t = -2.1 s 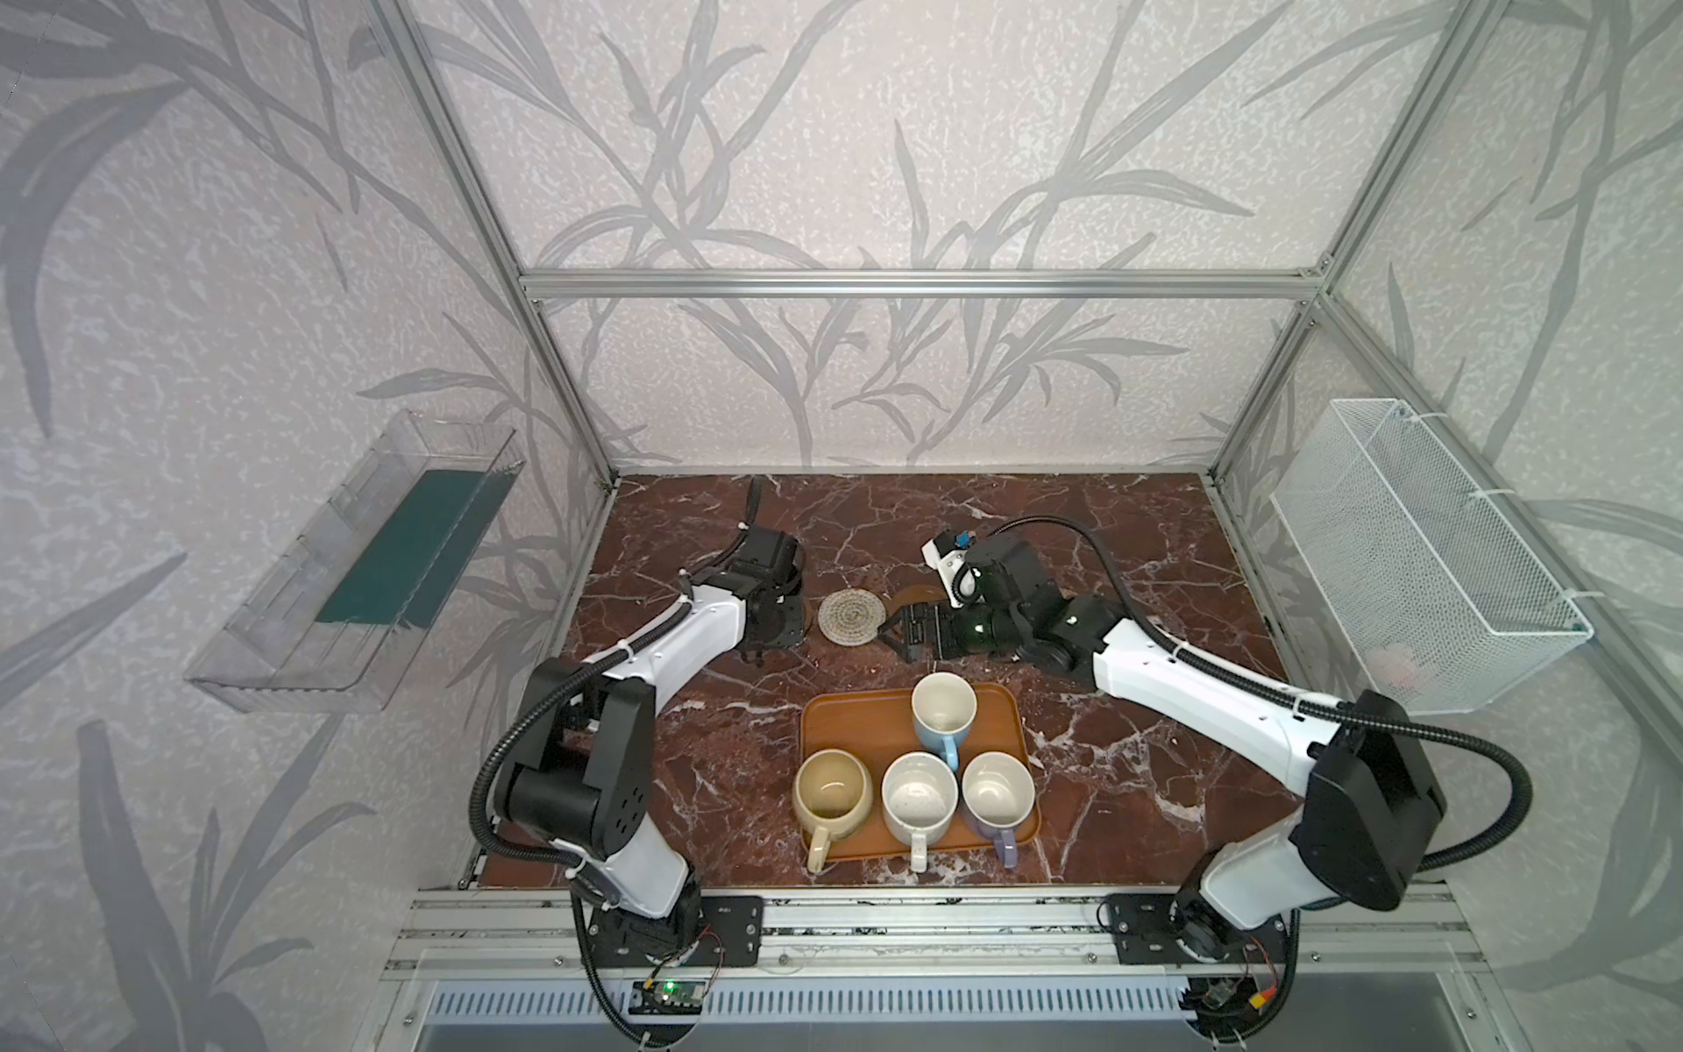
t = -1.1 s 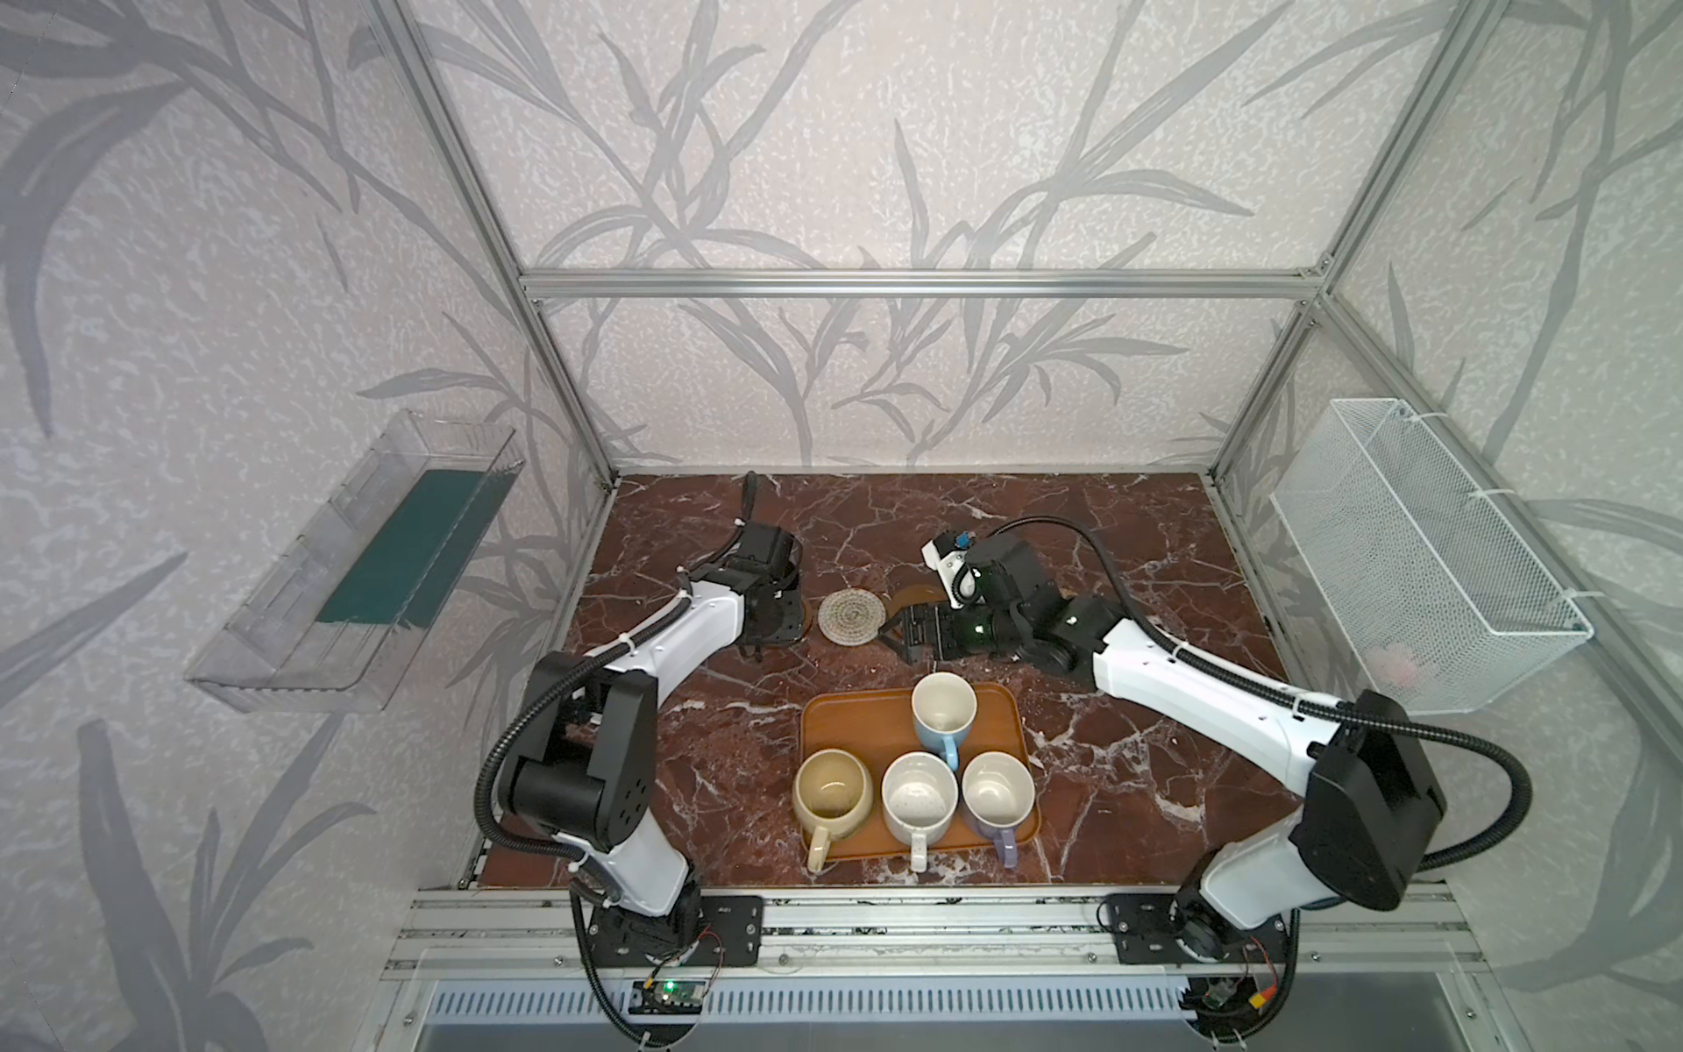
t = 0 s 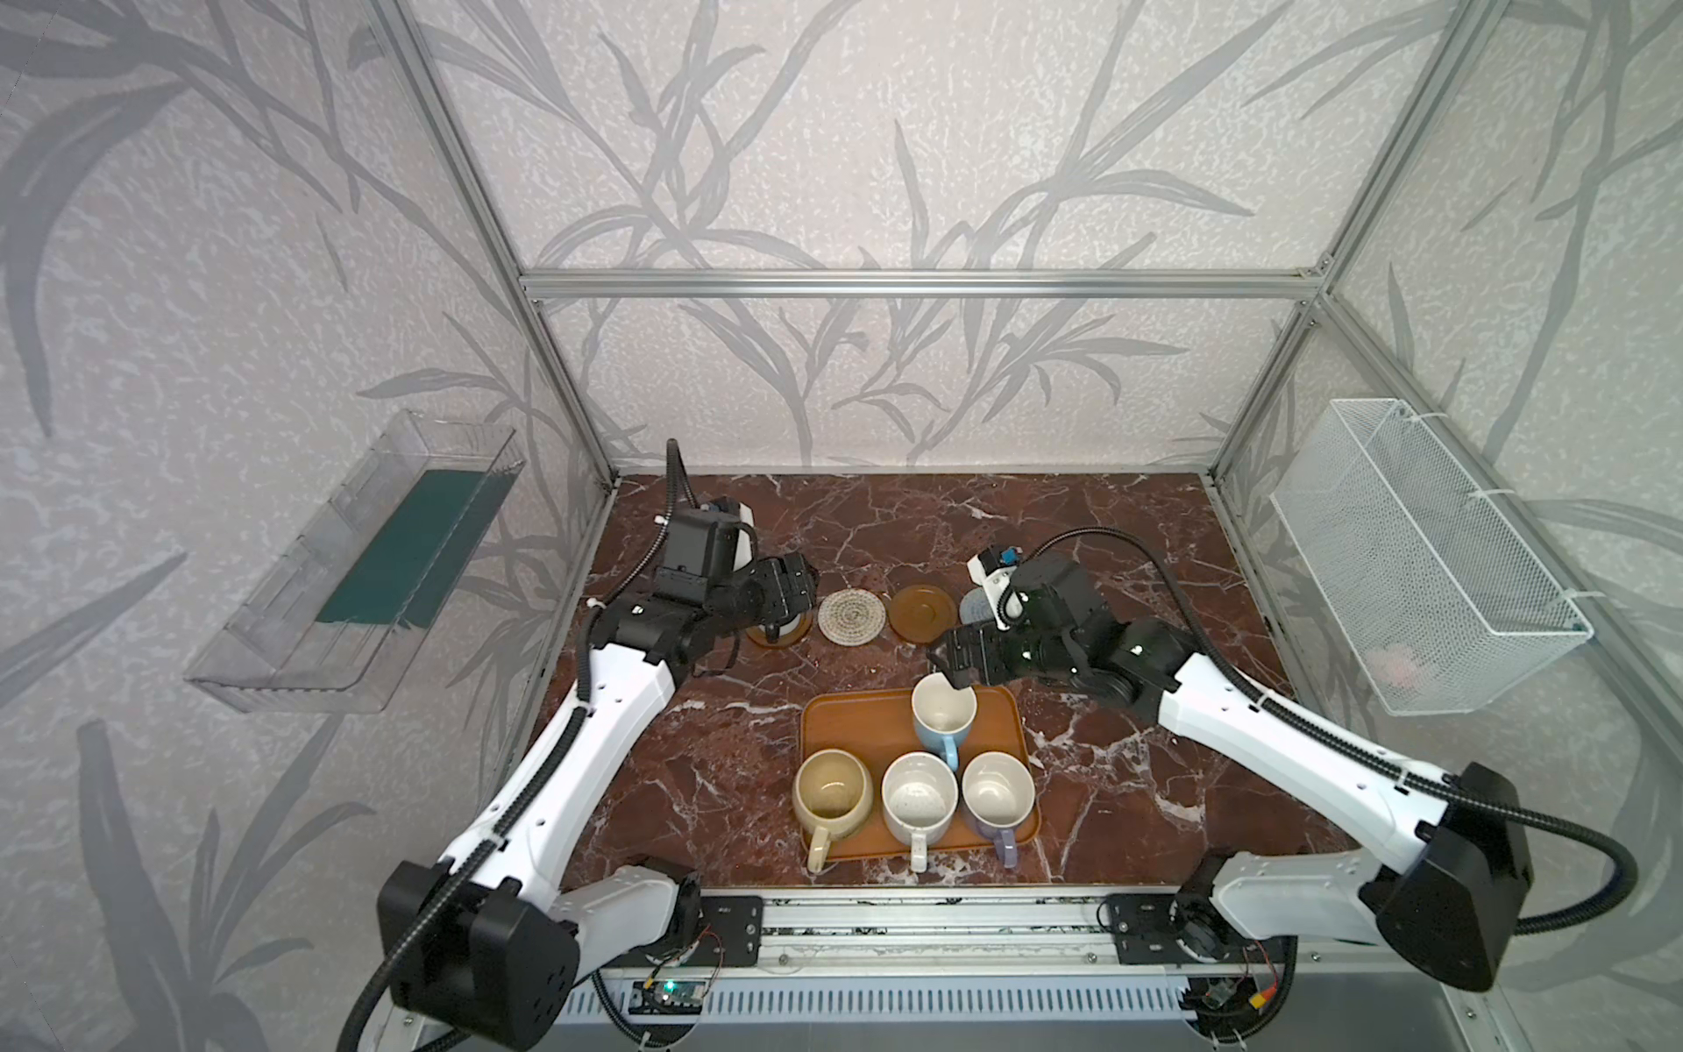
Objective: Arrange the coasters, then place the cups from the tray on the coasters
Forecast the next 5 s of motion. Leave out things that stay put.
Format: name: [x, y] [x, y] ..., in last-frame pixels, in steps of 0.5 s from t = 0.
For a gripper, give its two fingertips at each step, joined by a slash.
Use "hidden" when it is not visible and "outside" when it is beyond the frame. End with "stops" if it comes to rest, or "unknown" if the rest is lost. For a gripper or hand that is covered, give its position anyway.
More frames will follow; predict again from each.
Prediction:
light blue mug: [944, 713] [944, 713] [944, 713] [944, 713] [944, 710] [942, 703] [941, 694] [938, 668] [938, 625] hidden hidden
robot's left gripper: [754, 595]/[817, 575] [805, 618]/[858, 600] [844, 667]/[897, 654] [849, 676]/[902, 663] [853, 677]/[905, 663] [853, 677]/[905, 663] [852, 677]/[904, 662] [851, 663]/[899, 645] [838, 637]/[888, 615] [798, 605]/[847, 575] [766, 608]/[815, 575]
robot's right gripper: [926, 652]/[984, 637] [963, 685]/[1022, 666] [961, 735]/[1012, 710] [949, 745]/[982, 729] [945, 745]/[974, 733] [950, 740]/[973, 731] [950, 729]/[959, 726] [949, 714]/[958, 710] [943, 664]/[953, 662] [929, 623]/[940, 622] [888, 610]/[898, 610]

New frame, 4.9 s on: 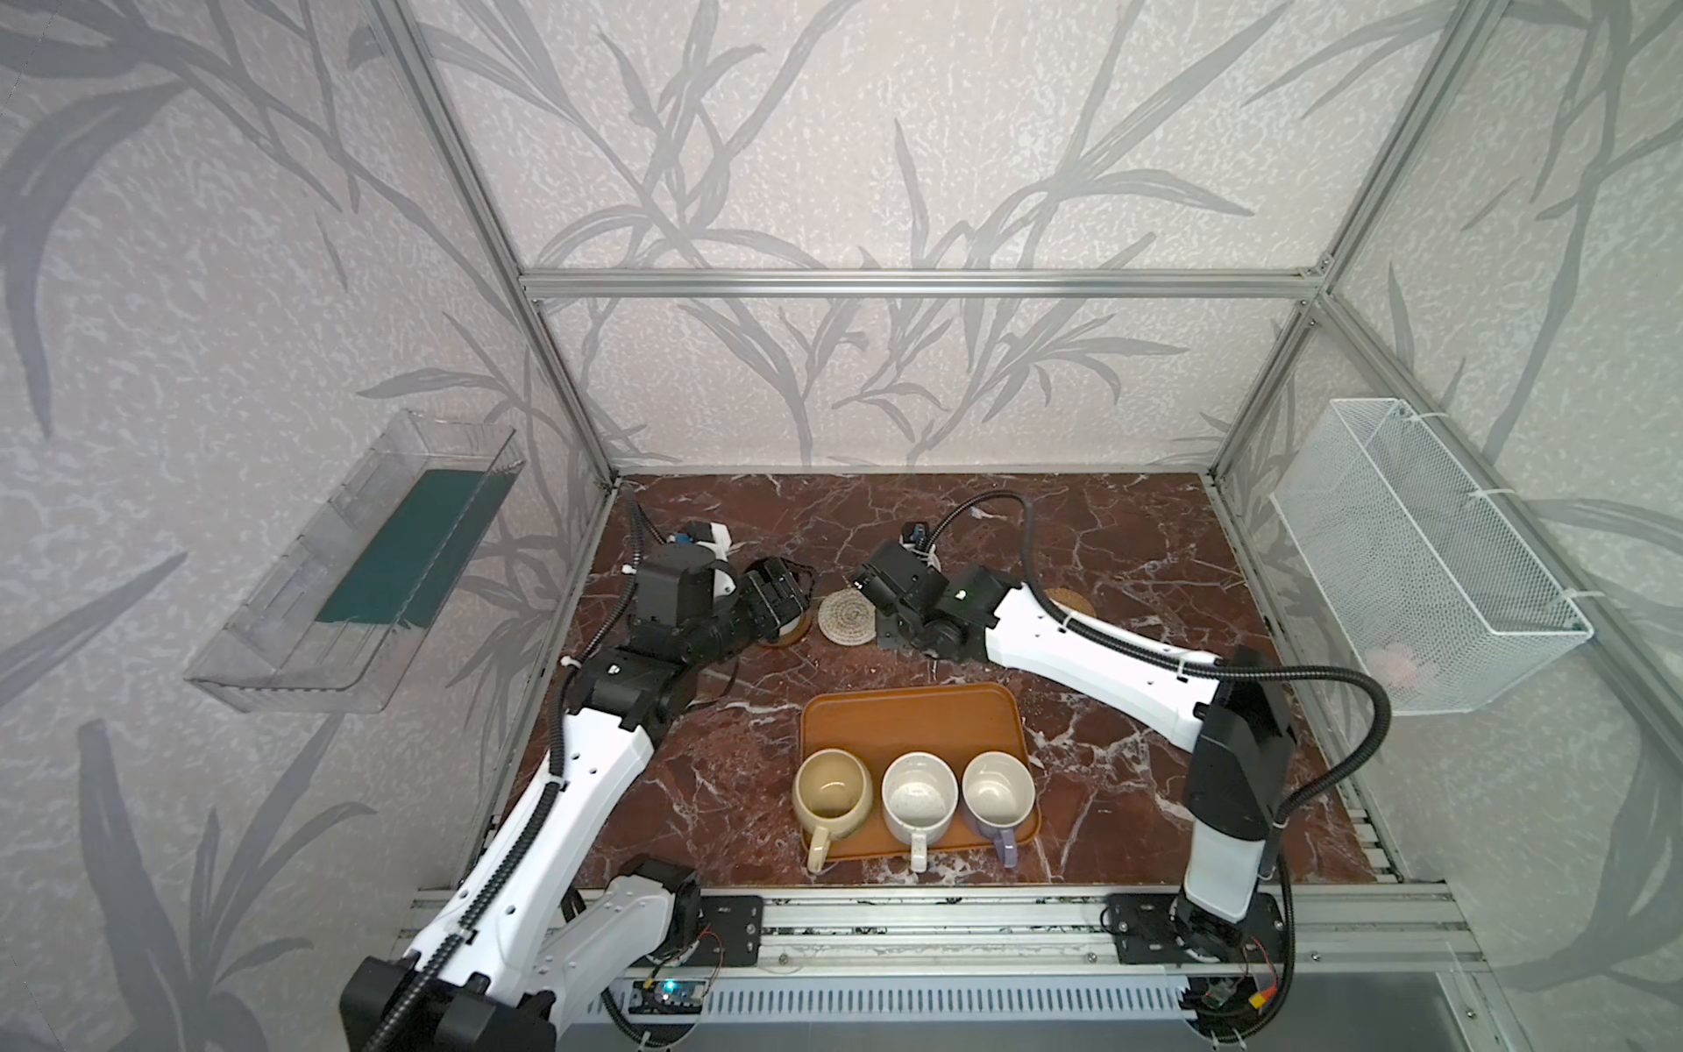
robot's left gripper: [768, 607]/[818, 574] [740, 605]/[786, 566] [735, 629]/[778, 588] [735, 631]/[778, 590] [735, 635]/[778, 593] [734, 642]/[779, 599] [731, 653]/[779, 611] [752, 688]/[811, 658] [767, 751]/[835, 735] [788, 801]/[860, 802] [792, 824]/[859, 834]
robot's right gripper: [901, 615]/[912, 615] [858, 603]/[868, 603] [848, 610]/[857, 610] [848, 611]/[857, 611] [846, 613]/[856, 613] [833, 617]/[863, 616] [816, 626]/[880, 622] [826, 608]/[893, 603] [864, 647]/[927, 632] [896, 681]/[957, 661] [910, 678]/[971, 658]

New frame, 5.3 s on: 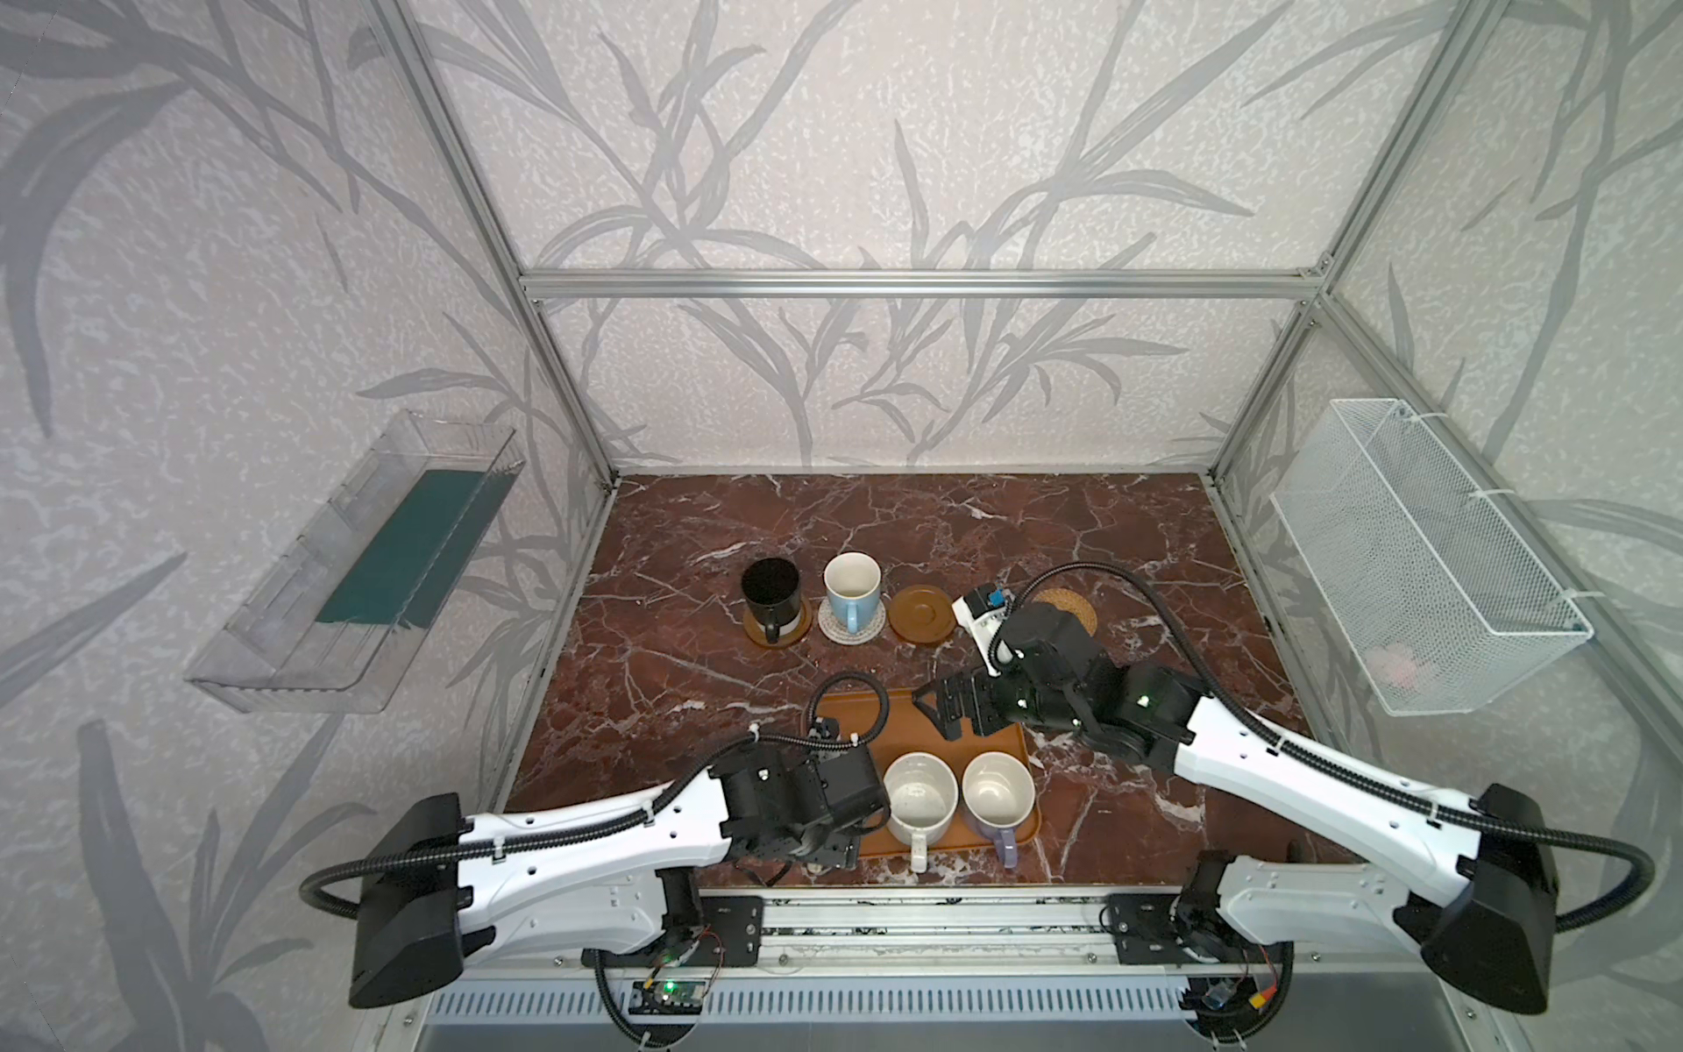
tan mug: hidden [831, 797] [831, 792] [832, 779] [835, 761] [855, 700] [897, 634] hidden hidden hidden hidden
robot's left gripper: [794, 828]/[850, 838] [804, 841]/[839, 847] [814, 842]/[827, 844] [812, 840]/[826, 842] [814, 815]/[827, 817] [834, 758]/[847, 761] [886, 680]/[898, 683] [916, 633]/[927, 635] stops
robot's right gripper: [914, 697]/[971, 675] [936, 749]/[986, 725] [937, 747]/[987, 724] [937, 747]/[988, 724] [938, 746]/[988, 722] [950, 729]/[1001, 703] [979, 683]/[1038, 668] [1009, 639]/[1067, 642] stops

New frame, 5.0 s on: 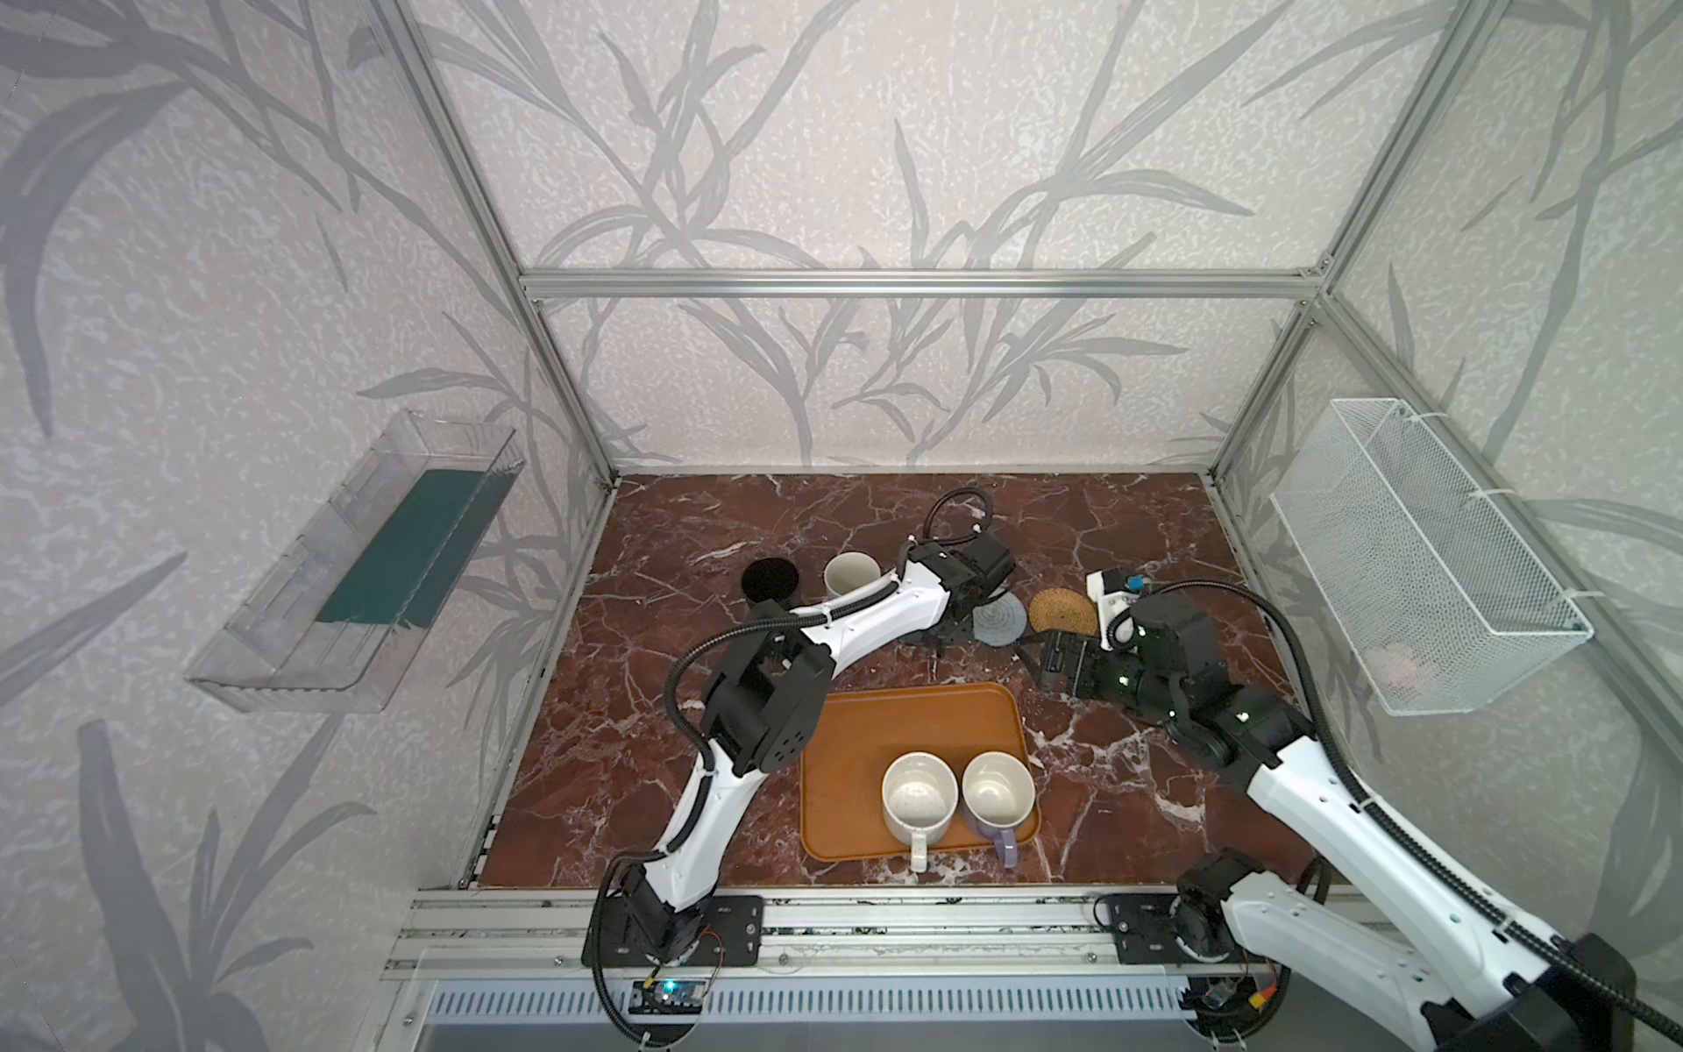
robot's left gripper: [922, 630]/[932, 630] [922, 632]/[933, 631] [922, 636]/[932, 636] [919, 643]/[934, 643] [912, 642]/[942, 642] [900, 622]/[969, 618] [883, 633]/[952, 632] [833, 695]/[896, 689] [807, 740]/[870, 730] [803, 760]/[863, 745] [805, 765]/[863, 749]
robot's right gripper: [1017, 645]/[1070, 654] [1016, 645]/[1070, 654] [1016, 645]/[1069, 655] [1016, 645]/[1069, 655] [1015, 645]/[1069, 655] [1012, 667]/[1066, 667] [970, 759]/[1025, 723] [928, 851]/[973, 806] [896, 879]/[932, 845] [905, 869]/[937, 847] [911, 862]/[934, 846]

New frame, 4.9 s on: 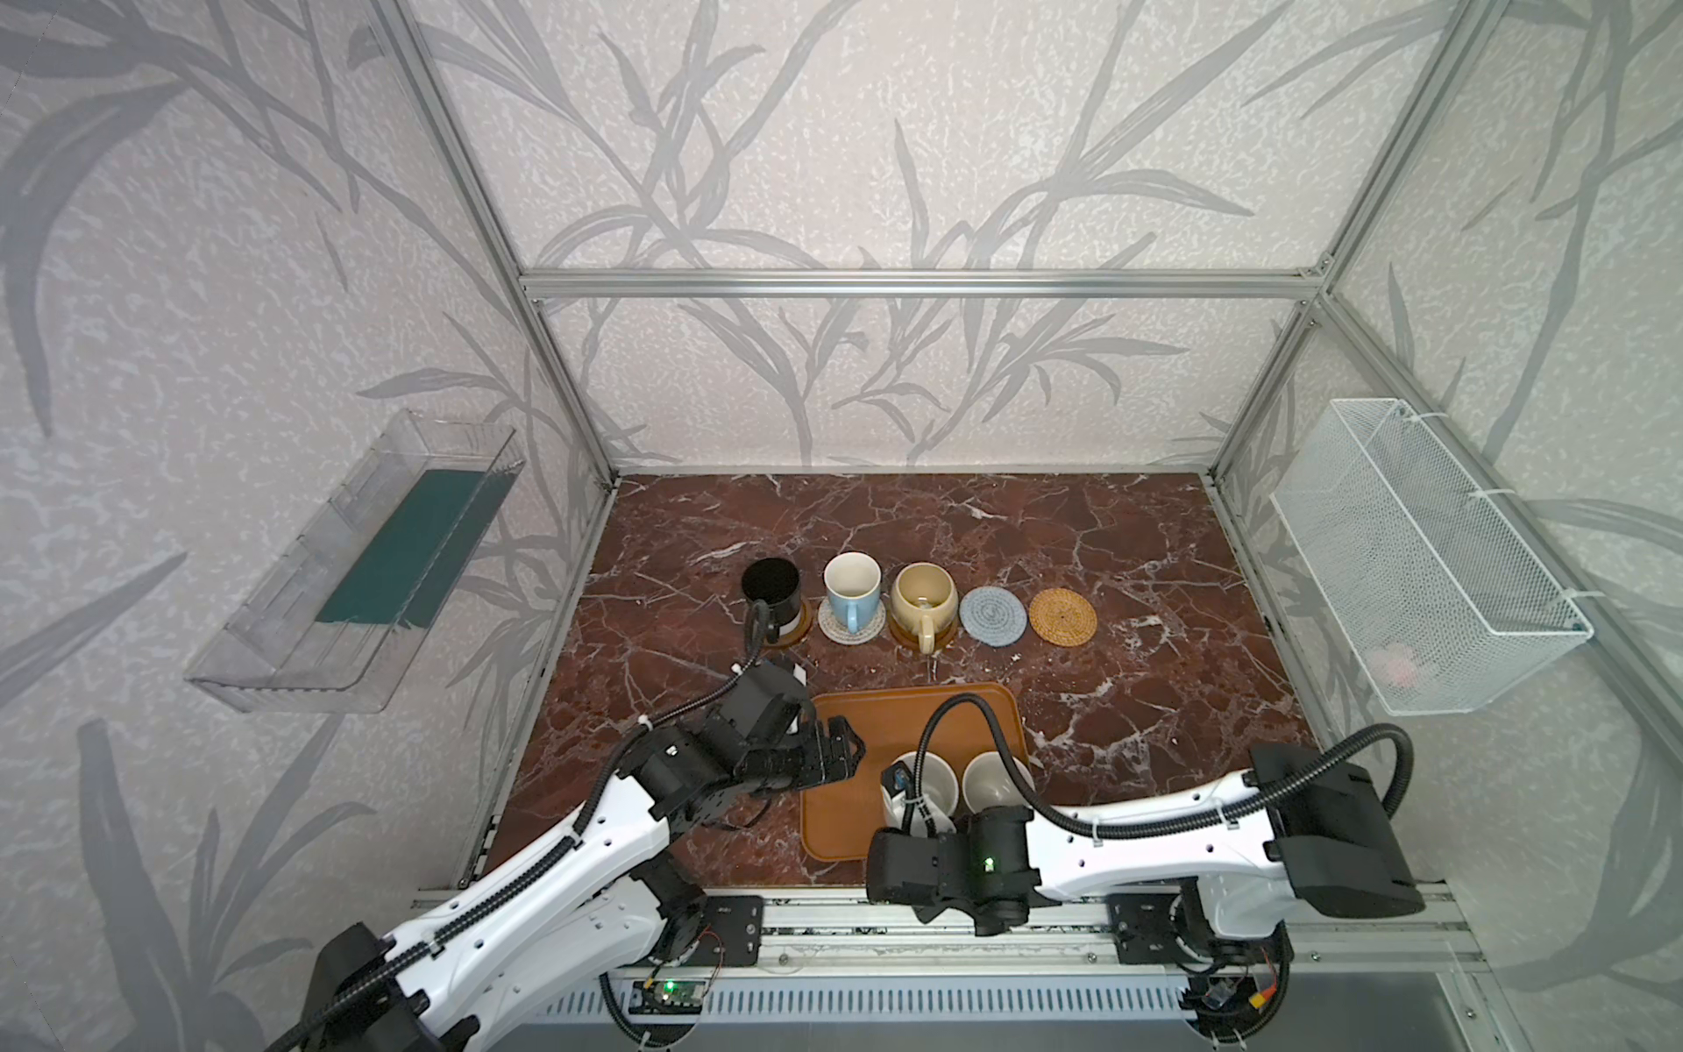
white mug: [918, 800] [918, 792] [899, 786] [896, 786] [894, 786] [903, 757] [959, 674] [1008, 634] [1007, 614] [998, 600] [995, 597]
robot's left gripper: [804, 765]/[863, 749] [807, 765]/[865, 748] [808, 763]/[865, 746] [807, 762]/[865, 745] [808, 757]/[865, 741] [807, 710]/[864, 693] [811, 668]/[874, 654] [876, 648]/[936, 634] [902, 652]/[961, 639] [906, 649]/[965, 633] [913, 636]/[969, 618]
robot's right gripper: [910, 863]/[934, 847] [914, 850]/[934, 837] [918, 838]/[931, 830] [902, 837]/[924, 821] [914, 828]/[926, 819] [916, 798]/[929, 789] [964, 717]/[977, 712] [1027, 668]/[1041, 667] [1011, 650]/[1025, 650] [1002, 628]/[1015, 628] [997, 624]/[1009, 625]

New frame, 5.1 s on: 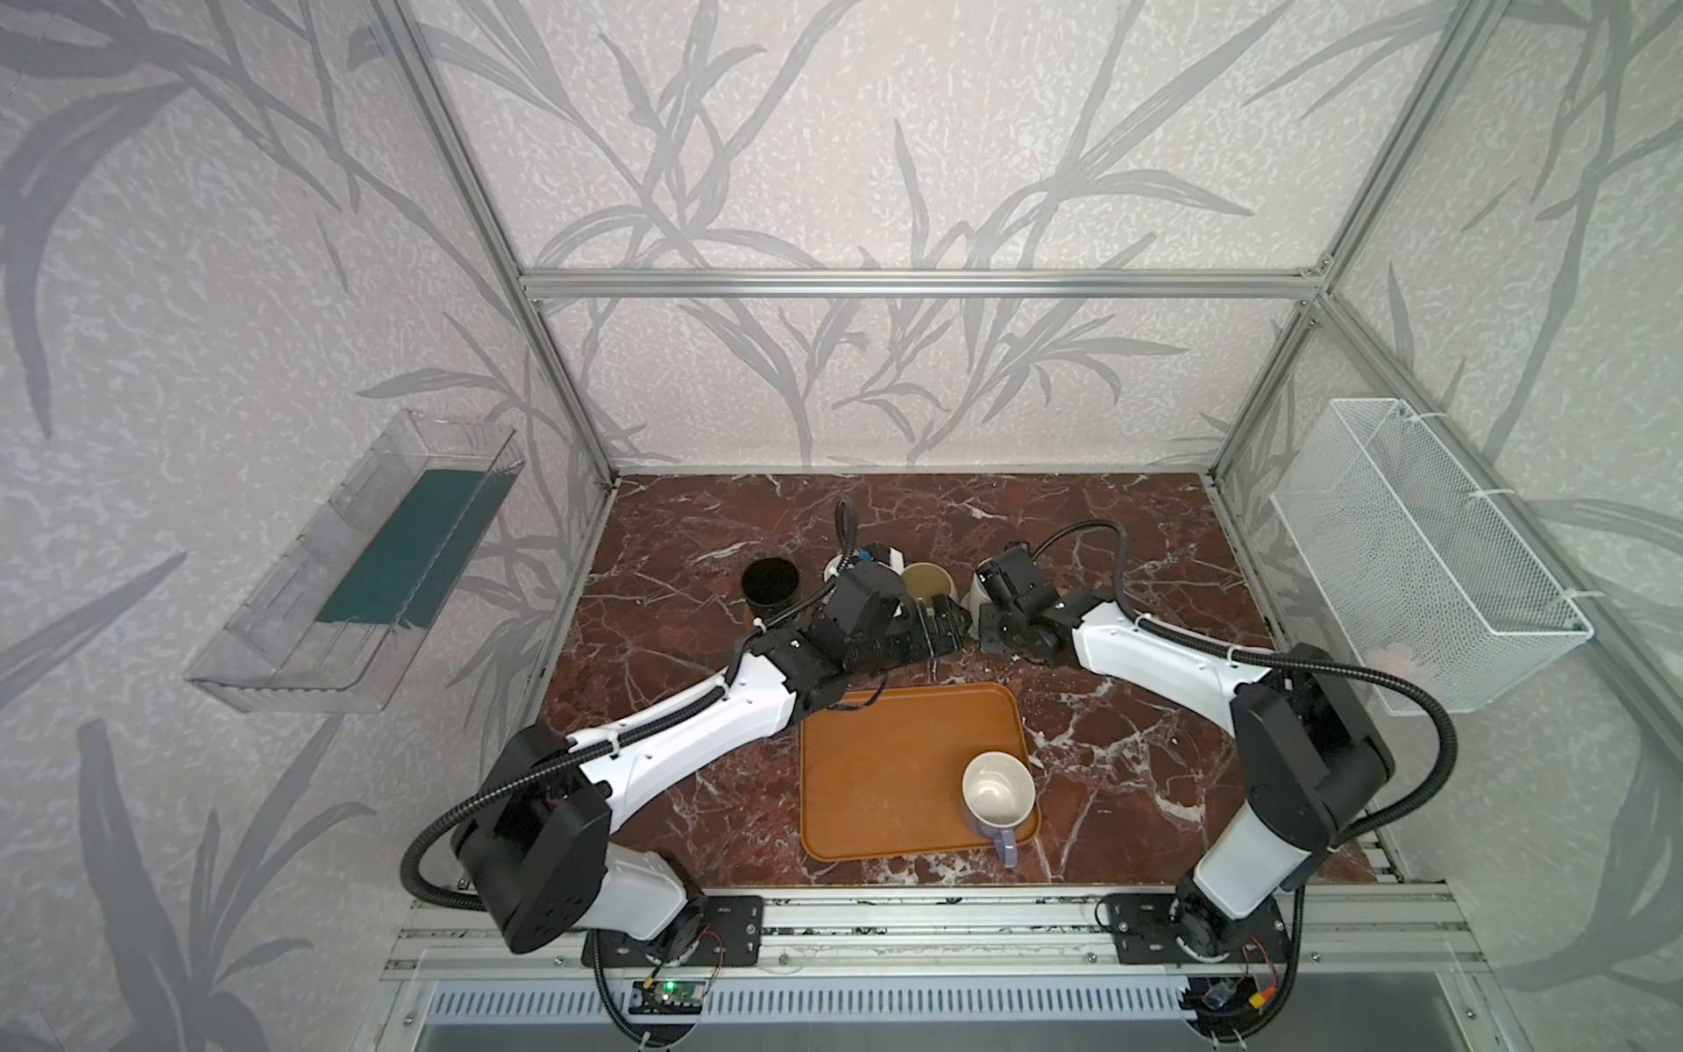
robot's left gripper: [913, 636]/[970, 618] [915, 640]/[972, 622] [915, 640]/[971, 622] [912, 639]/[969, 620] [902, 624]/[958, 609] [896, 649]/[953, 640] [889, 688]/[944, 678] [884, 714]/[936, 699] [887, 725]/[937, 708] stops
robot's right gripper: [997, 625]/[1009, 626] [993, 623]/[1005, 624] [993, 623]/[1005, 623] [976, 620]/[1021, 623] [996, 601]/[1063, 605] [1032, 694]/[1098, 685] [1011, 806]/[1069, 769] [984, 843]/[1040, 801] [989, 845]/[1024, 821] [988, 848]/[1009, 834] [990, 843]/[999, 837]

